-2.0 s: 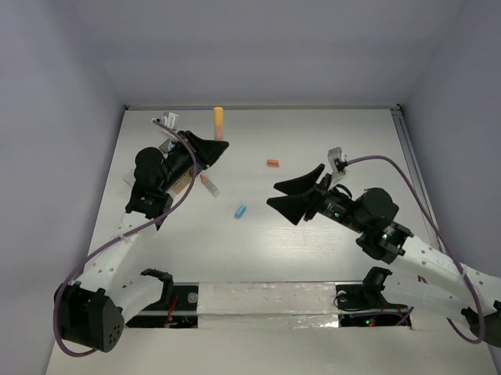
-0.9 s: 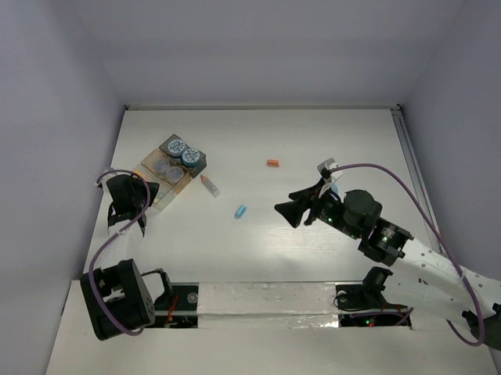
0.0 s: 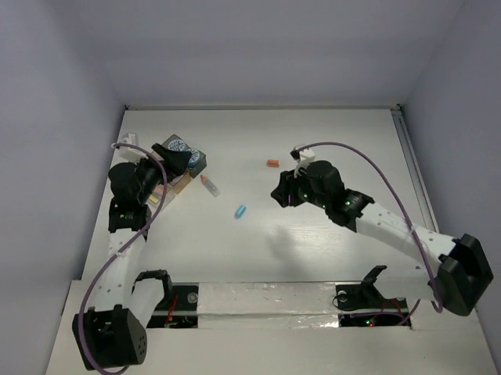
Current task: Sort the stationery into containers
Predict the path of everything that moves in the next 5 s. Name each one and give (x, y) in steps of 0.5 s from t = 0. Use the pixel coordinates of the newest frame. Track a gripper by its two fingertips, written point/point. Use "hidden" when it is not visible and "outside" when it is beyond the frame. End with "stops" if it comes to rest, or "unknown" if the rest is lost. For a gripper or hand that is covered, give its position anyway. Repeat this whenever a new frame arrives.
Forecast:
orange-tipped grey highlighter: (210, 185) hidden hidden hidden (228, 186) (235, 169) (241, 167) (244, 166) (249, 165) stops
left gripper: (192, 153)/(184, 171) (217, 171)/(204, 195) (219, 176)/(206, 203) (216, 176)/(205, 203) (223, 178)/(210, 204) (247, 186)/(233, 206) (254, 184)/(237, 204) stops
right gripper: (271, 195)/(283, 206) (232, 182)/(244, 187) (215, 183)/(225, 187) (204, 188)/(214, 193) (223, 188)/(229, 191) (229, 170)/(235, 174) (235, 168)/(240, 172) (239, 166)/(244, 171) (243, 164)/(247, 169) stops

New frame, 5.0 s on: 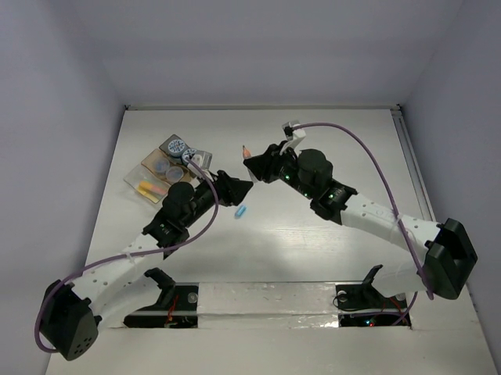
orange-tipped grey highlighter: (250, 164) (245, 166) (242, 169) (237, 178) (228, 180) (215, 173) (217, 172) (220, 172) (235, 181) (246, 187) (245, 187)
orange cap: hidden hidden hidden hidden (272, 163) (272, 163) (275, 165) (278, 166) (268, 156) (258, 149) (244, 157)
left gripper: (254, 184)/(238, 205) (256, 182)/(243, 201) (253, 183)/(244, 197) (247, 191)/(240, 198) (239, 193)/(233, 197) (226, 186)/(221, 191) (228, 185)/(223, 191) (230, 184)/(225, 190) (244, 193)/(239, 197) (254, 198)/(250, 202) (253, 198)/(249, 202)
right gripper: (243, 162)/(248, 166) (240, 166)/(245, 170) (246, 165)/(252, 171) (263, 164)/(273, 172) (272, 165)/(282, 170) (270, 169)/(276, 165) (272, 169)/(279, 165) (274, 169)/(281, 166) (264, 156)/(269, 158) (255, 148)/(259, 152) (242, 156)/(245, 160)

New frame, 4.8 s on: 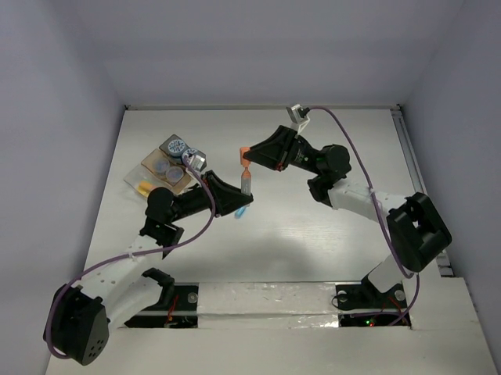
orange-tipped grey highlighter: (246, 187) (245, 187) (244, 185) (243, 183) (242, 183) (243, 184) (244, 186) (236, 198) (198, 178) hidden hidden
orange cap: (244, 156) (243, 158) (241, 158) (240, 160) (240, 163) (243, 165) (246, 168) (235, 181) (194, 162) (169, 159) (154, 165)
left gripper: (254, 198)/(250, 202) (253, 198)/(249, 202) (252, 196)/(249, 200) (251, 195)/(247, 199) (251, 195)/(247, 200) (252, 197)/(248, 200) (252, 198)/(248, 202) (243, 190)/(239, 195) (186, 175)/(208, 185) (164, 170)/(195, 181) (165, 172)/(196, 181)
right gripper: (243, 155)/(246, 159) (242, 157)/(245, 161) (240, 156)/(243, 161) (238, 158)/(241, 162) (239, 161)/(242, 166) (241, 164)/(244, 169) (244, 168)/(247, 172) (232, 180)/(235, 185) (190, 159)/(194, 163) (164, 155)/(169, 159) (149, 162)/(154, 166)

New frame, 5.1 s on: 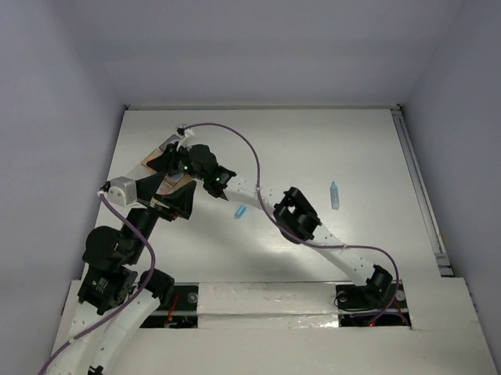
blue highlighter: (334, 195) (334, 195) hidden (334, 195) (334, 195) (303, 187) (250, 173) (220, 171) (215, 173) (214, 172) (207, 171)
left gripper: (165, 172)/(196, 181) (165, 172)/(195, 181) (165, 172)/(195, 180) (167, 174)/(197, 184) (173, 174)/(203, 185) (193, 179)/(211, 192) (222, 187)/(217, 205) (231, 189)/(218, 207) (225, 187)/(217, 196) (223, 186)/(217, 192) (217, 184)/(212, 189)
right gripper: (146, 163)/(151, 168) (146, 168)/(156, 174) (175, 172)/(189, 180) (280, 174)/(295, 181) (324, 187)/(339, 191) (297, 182)/(305, 185) (244, 168)/(249, 172) (214, 168)/(219, 172) (209, 170)/(214, 174) (225, 168)/(240, 181) (236, 180)/(254, 194)

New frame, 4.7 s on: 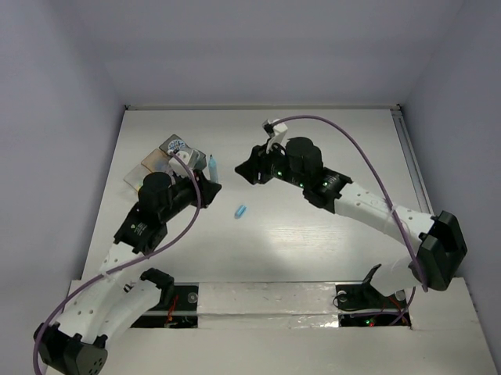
blue highlighter: (214, 172) (203, 171) (195, 170) stops
left gripper: (222, 186)/(217, 191) (213, 182)/(208, 188) (206, 180)/(201, 185) (207, 180)/(202, 185) stops
right gripper: (235, 169)/(253, 184) (236, 188)/(255, 200) (237, 206)/(255, 214) (235, 217)/(249, 218) (235, 218)/(243, 211) (233, 217)/(240, 208) (230, 213)/(237, 207) (234, 218)/(241, 211) (240, 224)/(247, 216) (236, 226)/(245, 219) (233, 226)/(242, 220)

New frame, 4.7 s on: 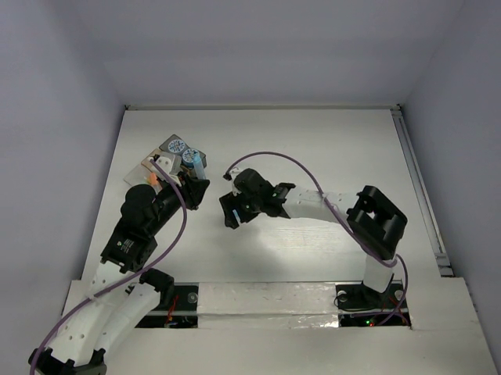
blue highlighter: (199, 170) (199, 170) (199, 170) (200, 170) (200, 170) (203, 170) (205, 171) (208, 172) (214, 174) stops
blue cap: (237, 213) hidden hidden hidden (238, 209) hidden hidden hidden hidden (211, 150) (209, 153)
left gripper: (210, 180)/(205, 186) (210, 180)/(205, 186) (210, 180)/(206, 186) (211, 180)/(206, 186) (211, 180)/(206, 186) (212, 181)/(208, 187) (215, 182)/(210, 187) (217, 183)/(212, 188) (222, 186)/(217, 191) stops
right gripper: (233, 228)/(243, 222) (233, 224)/(241, 218) (233, 220)/(240, 215) (233, 216)/(239, 211) (234, 211)/(240, 207) (234, 193)/(241, 192) (235, 170)/(241, 175) (235, 148)/(241, 157) (217, 144)/(224, 152) (205, 143)/(211, 150) (204, 146)/(210, 153)

